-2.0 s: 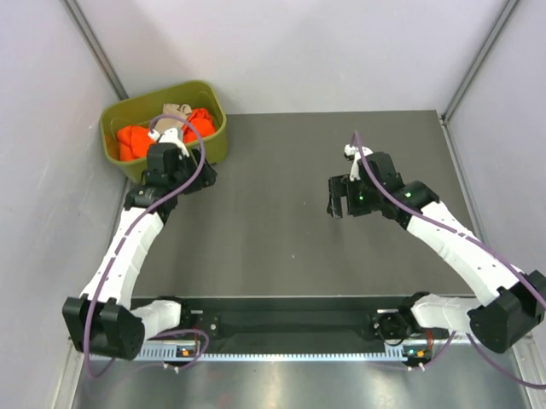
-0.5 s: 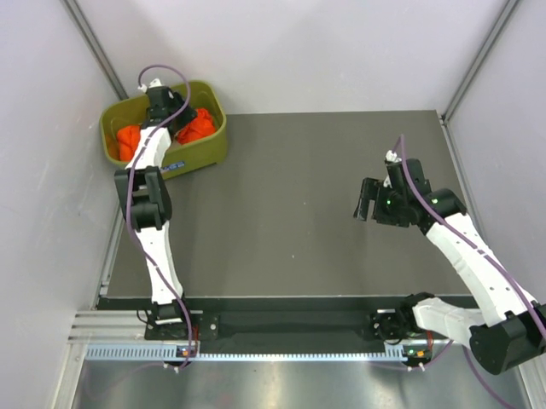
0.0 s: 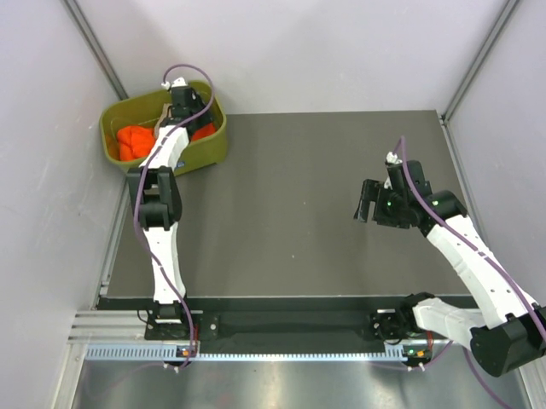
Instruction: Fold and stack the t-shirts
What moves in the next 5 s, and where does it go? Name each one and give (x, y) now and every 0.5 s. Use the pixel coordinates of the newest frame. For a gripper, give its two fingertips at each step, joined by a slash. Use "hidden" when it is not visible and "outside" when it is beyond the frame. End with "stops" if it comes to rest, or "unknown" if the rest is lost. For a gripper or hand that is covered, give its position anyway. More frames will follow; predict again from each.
orange t-shirt: (196, 127) (197, 127) (214, 146) (241, 182) (263, 213) (264, 215) (265, 216) (277, 218) (335, 226) stops
robot's left gripper: (200, 123)/(211, 117) (206, 118)/(206, 118) (192, 58)/(192, 58) (235, 62)/(235, 62) (236, 162)/(261, 155) (204, 185)/(227, 176) (209, 190)/(230, 181) (210, 187)/(230, 178) (236, 180)/(255, 173) (262, 178)/(282, 178) (273, 182)/(278, 183)
robot's right gripper: (357, 216)/(385, 220) (357, 217)/(385, 220) (356, 217)/(383, 220) (347, 219)/(372, 218) (334, 222)/(358, 222) (297, 230)/(318, 225) (309, 239)/(316, 237) (339, 218)/(339, 218) (372, 198)/(401, 199) (325, 256)/(349, 250) (323, 265)/(342, 260)

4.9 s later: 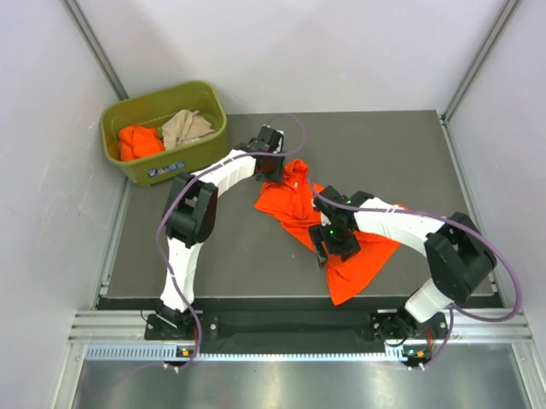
orange t-shirt: (338, 227) (329, 225) (238, 175) (272, 197) (281, 204) (284, 205) (284, 205) (287, 202) (306, 188) stops
robot's left gripper: (270, 181)/(279, 182) (264, 177)/(264, 177) (200, 105)/(200, 105) (327, 162)/(336, 162) (263, 154)/(288, 151) (209, 196)/(231, 190) (206, 200)/(229, 195) (208, 202)/(230, 197) (206, 202)/(229, 197) (223, 193)/(241, 188) (236, 183)/(247, 181)
robot's right gripper: (322, 265)/(342, 260) (337, 261)/(337, 260) (281, 237)/(294, 233) (354, 213)/(375, 217) (354, 224)/(375, 229) (337, 195)/(355, 197) (323, 196)/(337, 196) (343, 184)/(343, 184) (353, 152)/(375, 157) (349, 170)/(367, 171) (350, 174)/(367, 175)

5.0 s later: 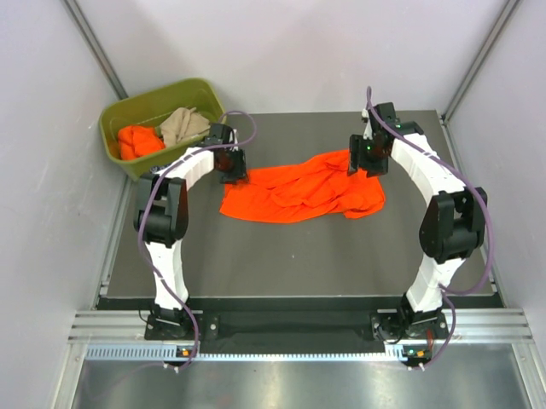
orange t-shirt: (307, 187) (307, 187) (307, 187) (303, 191) (301, 202) stops
robot's left gripper: (236, 183)/(247, 181) (237, 186)/(246, 185) (241, 187)/(241, 187) (225, 198)/(225, 198) (214, 233)/(222, 231) (215, 227)/(223, 226) (218, 228)/(226, 227) stops
robot's right gripper: (350, 174)/(367, 176) (353, 180)/(372, 182) (358, 197)/(375, 199) (356, 212)/(365, 214) (355, 187)/(370, 191) (355, 185)/(371, 189) (357, 158)/(373, 164) (372, 177)/(383, 180) (365, 189)/(376, 191) (364, 183)/(375, 185) (364, 185)/(370, 187)

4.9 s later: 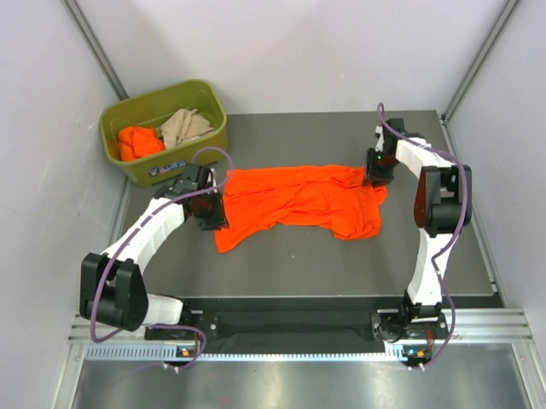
robot's left gripper: (221, 228)/(228, 227) (222, 228)/(229, 226) (224, 227)/(231, 226) (226, 229)/(232, 227) (227, 229)/(233, 227) (227, 229)/(234, 227) (227, 229)/(234, 227) (225, 231)/(232, 229) (210, 252)/(221, 244) (216, 257)/(224, 250) (221, 248)/(221, 248)
robot's right gripper: (363, 185)/(371, 187) (370, 186)/(373, 186) (360, 209)/(363, 210) (352, 217)/(361, 220) (357, 218)/(365, 219) (357, 222)/(361, 223) (360, 227)/(362, 227) (362, 226)/(362, 226) (362, 212)/(362, 212) stops

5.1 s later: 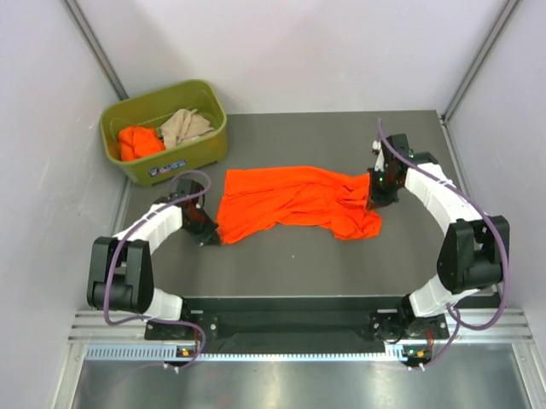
orange t-shirt: (298, 202) (307, 159) (337, 130) (334, 158) (331, 125) (324, 185) (321, 213) (330, 194) (343, 140) (306, 189) (288, 224)
robot's left gripper: (220, 242)/(220, 242) (181, 142)/(181, 142) (156, 65)/(156, 65) (184, 54)/(184, 54) (142, 41)/(142, 41) (151, 42)/(151, 42) (224, 138)/(224, 138) (239, 98)/(239, 98) (176, 44)/(176, 44) (87, 22)/(87, 22) (215, 91)/(215, 91)
robot's right gripper: (368, 207)/(369, 207) (448, 127)/(448, 127) outside (487, 68)/(488, 68) outside outside (430, 166)/(430, 166) (455, 113)/(455, 113) (527, 119)/(528, 119) outside (441, 151)/(441, 151)

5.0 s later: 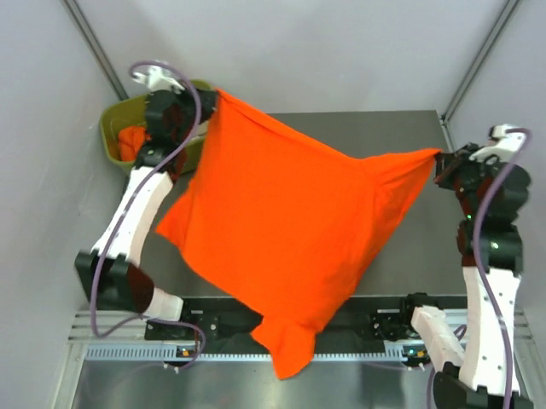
orange t-shirt: (288, 224) (312, 228) (317, 212) (314, 218) (310, 223) (306, 226) (302, 228) stops
robot's left gripper: (215, 92)/(215, 92) (264, 131)/(264, 131) (265, 118)/(265, 118) (260, 134)/(260, 134) (259, 141)/(259, 141) (257, 143)/(257, 143) (252, 143)/(252, 143) (250, 146)/(250, 146) (247, 150)/(247, 150) (239, 156)/(252, 153) (252, 144)/(259, 139)
robot's right gripper: (441, 151)/(441, 151) (422, 158)/(422, 158) (422, 140)/(423, 140) (400, 156)/(401, 156) (387, 195)/(387, 195) (377, 216)/(377, 216) (380, 233)/(380, 233) (381, 242)/(381, 242) (376, 253)/(376, 253) (366, 257)/(383, 263) (363, 218)/(384, 226)

